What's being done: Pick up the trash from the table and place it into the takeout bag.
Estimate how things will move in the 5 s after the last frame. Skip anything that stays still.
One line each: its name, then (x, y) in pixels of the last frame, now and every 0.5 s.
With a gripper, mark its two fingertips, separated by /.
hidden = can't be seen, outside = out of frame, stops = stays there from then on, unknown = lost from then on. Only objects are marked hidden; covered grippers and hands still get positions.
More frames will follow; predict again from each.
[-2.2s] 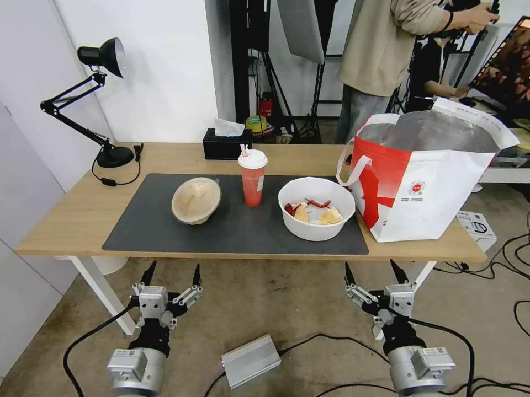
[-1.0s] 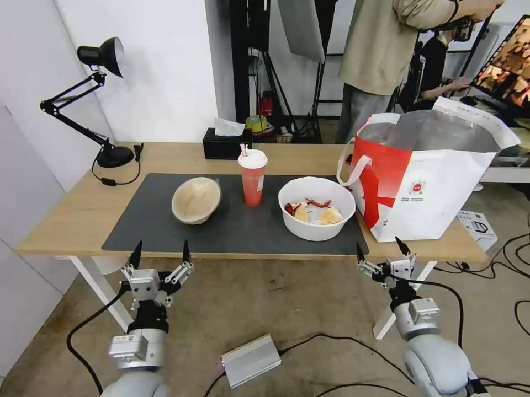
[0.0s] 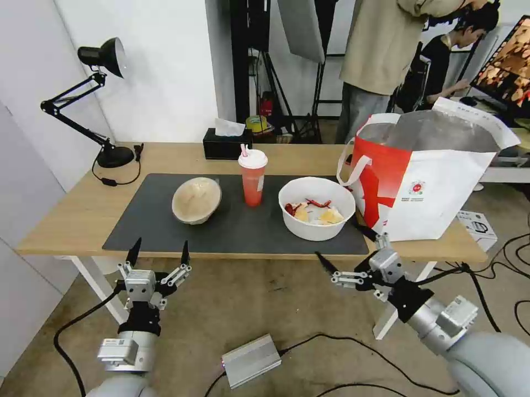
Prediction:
robot's left gripper: (139, 241)/(187, 243) (146, 242)/(193, 245) (146, 245)/(192, 249) (154, 247)/(199, 252) (163, 249)/(205, 255) (164, 251)/(206, 257) (166, 252)/(207, 258) (166, 254)/(207, 259) (171, 254)/(211, 260) stops
robot's right gripper: (356, 224)/(319, 253) (329, 209)/(299, 244) (318, 193)/(293, 230) (329, 196)/(307, 230) (337, 198)/(316, 227) (330, 204)/(311, 233) (323, 214)/(307, 243) (320, 214)/(303, 242) (320, 207)/(303, 234) (321, 207)/(304, 233) (317, 215)/(309, 228)

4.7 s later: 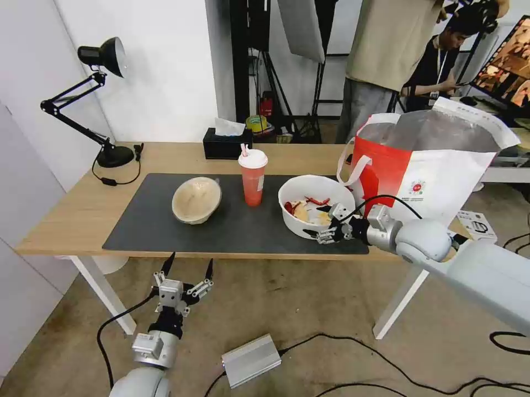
white bowl with food scraps: (316, 207) (328, 199) (333, 195) (331, 195) (327, 195) (323, 195) (315, 192) (305, 186) (308, 162) (330, 123) (367, 88)
robot's left gripper: (173, 255)/(212, 261) (175, 255)/(214, 262) (178, 256)/(217, 262) (179, 256)/(217, 262) (177, 254)/(216, 260) (167, 251)/(208, 257) stops
robot's right gripper: (320, 210)/(306, 232) (314, 218)/(310, 225) (311, 219)/(311, 220) (308, 216)/(308, 216) (303, 217)/(303, 217) (298, 219)/(298, 219) (291, 219)/(291, 219) (276, 220)/(276, 221) (281, 198)/(281, 198) (299, 165)/(299, 165) (335, 126)/(335, 126)

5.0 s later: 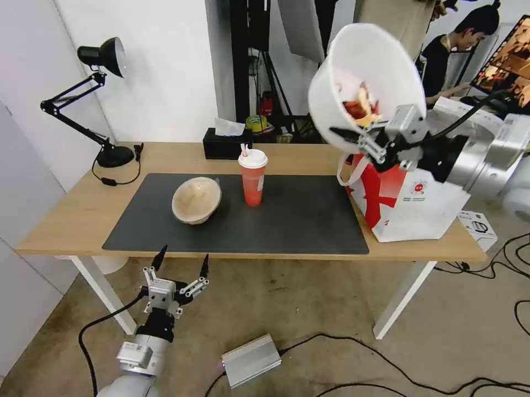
white bowl with food scraps: (367, 88) (400, 65) (427, 60) (450, 59) (449, 77) (448, 91) (446, 100) (445, 105) (445, 106) hidden hidden
robot's right gripper: (335, 126)/(335, 126) (369, 97)/(368, 97) (397, 83)/(397, 83) (405, 90)/(405, 90) (405, 104)/(405, 104) (407, 113)/(407, 113) (405, 121)/(405, 121) (405, 124)/(405, 124) (405, 123)/(404, 124) (416, 114)/(394, 131) (423, 108)/(390, 134)

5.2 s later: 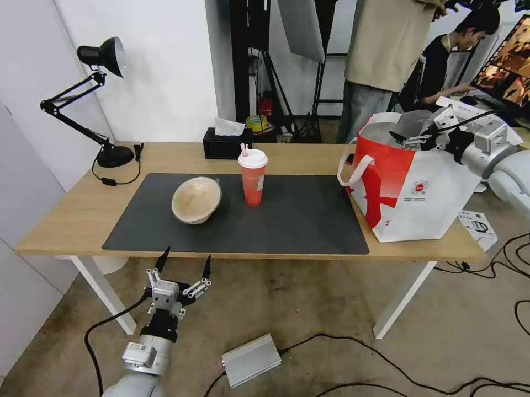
robot's left gripper: (168, 250)/(210, 258) (165, 248)/(208, 256) (161, 247)/(205, 255) (156, 242)/(202, 250) (154, 237)/(201, 245) (154, 237)/(201, 245) (154, 239)/(200, 246) (153, 240)/(200, 247) (155, 237)/(201, 244) (144, 237)/(192, 245) (142, 239)/(190, 246)
robot's right gripper: (424, 105)/(392, 132) (427, 90)/(391, 119) (430, 76)/(390, 106) (419, 84)/(373, 107) (395, 130)/(352, 147) (373, 178)/(332, 194) (352, 210)/(313, 227) (342, 227)/(304, 245) (340, 230)/(303, 248) (332, 223)/(294, 242) (321, 199)/(288, 219)

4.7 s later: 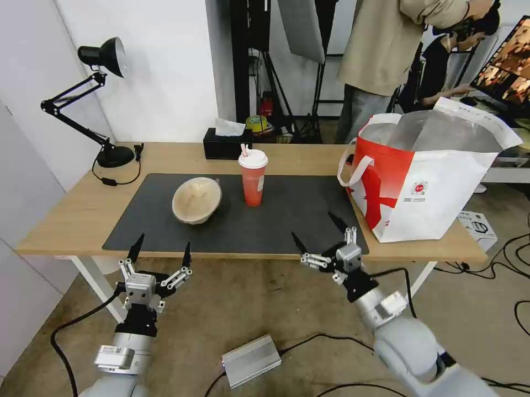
robot's right gripper: (330, 214)/(294, 234) (315, 191)/(283, 210) (303, 186)/(276, 200) (290, 182)/(264, 194) (275, 186)/(250, 198) (271, 186)/(245, 197) (274, 184)/(249, 194) (270, 183)/(245, 193) (266, 182)/(242, 191) (265, 182)/(242, 190) (257, 185)/(244, 190)

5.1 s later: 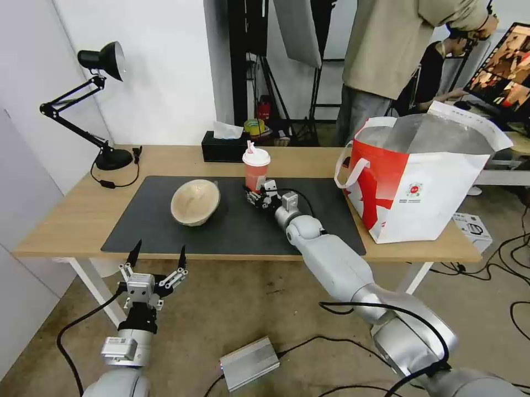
red cup with white lid and straw: (256, 174) (258, 173) (266, 154) (281, 130) (316, 95) (368, 56) (409, 37) (427, 51) (440, 69) (444, 84) (437, 97)
robot's left gripper: (139, 244)/(185, 248) (139, 243)/(184, 247) (139, 242)/(185, 247) (143, 237)/(190, 243) (143, 238)/(190, 244) (143, 236)/(191, 243) (142, 233)/(190, 240) (143, 233)/(191, 240) (145, 233)/(193, 241) (146, 236)/(193, 243) (146, 238)/(193, 245)
robot's right gripper: (255, 185)/(245, 189) (253, 186)/(251, 187) (261, 170)/(259, 171) (271, 145)/(268, 147) (297, 109)/(294, 111) (344, 74)/(341, 76) (390, 53)/(386, 56) (416, 72)/(412, 75) (439, 86)/(435, 89) (442, 98)/(439, 101) (437, 110)/(434, 112)

